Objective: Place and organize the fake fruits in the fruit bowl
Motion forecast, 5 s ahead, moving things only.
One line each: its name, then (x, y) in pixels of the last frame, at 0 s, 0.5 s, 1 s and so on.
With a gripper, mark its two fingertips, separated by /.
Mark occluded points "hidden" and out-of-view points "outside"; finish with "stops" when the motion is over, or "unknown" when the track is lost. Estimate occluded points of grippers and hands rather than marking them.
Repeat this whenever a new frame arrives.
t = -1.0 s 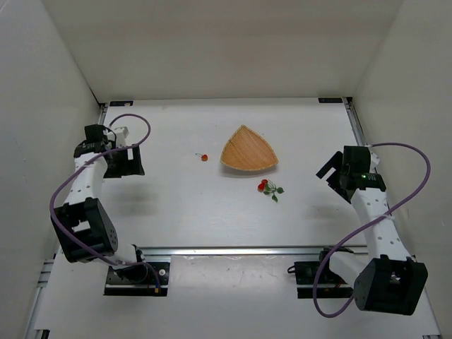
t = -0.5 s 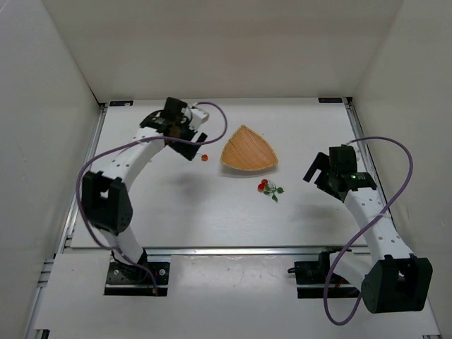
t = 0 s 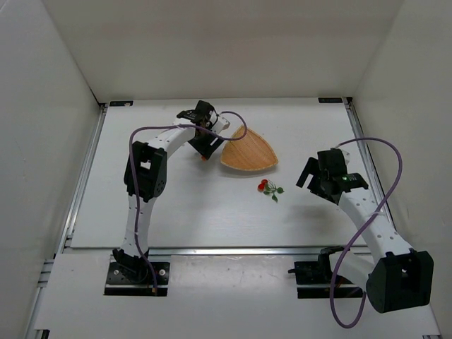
single red cherry with stem: (203, 157) (203, 157) (202, 157) (208, 157) (228, 148) (246, 143) (247, 148) (247, 149) (247, 149) (242, 148) (243, 148)
red cherry pair with green leaves: (269, 189) (269, 189) (269, 189) (269, 189) (269, 189) (269, 189) (268, 181) (260, 182) (251, 161) (251, 146) (258, 154)
robot's left gripper: (197, 148)/(209, 159) (201, 152)/(210, 161) (204, 155)/(207, 158) (201, 156)/(205, 159) (240, 151)/(243, 155) (229, 144)/(242, 160) (192, 131)/(210, 145) (175, 132)/(194, 145) (174, 133)/(193, 145) (172, 134)/(192, 145) (154, 137)/(174, 146)
robot's right gripper: (302, 184)/(325, 194) (303, 186)/(326, 197) (302, 187)/(326, 197) (301, 187)/(324, 197) (283, 196)/(306, 201) (269, 193)/(290, 194) (270, 190)/(271, 190) (269, 191)/(269, 191) (260, 169)/(260, 169) (251, 150)/(253, 150) (261, 148)/(285, 150)

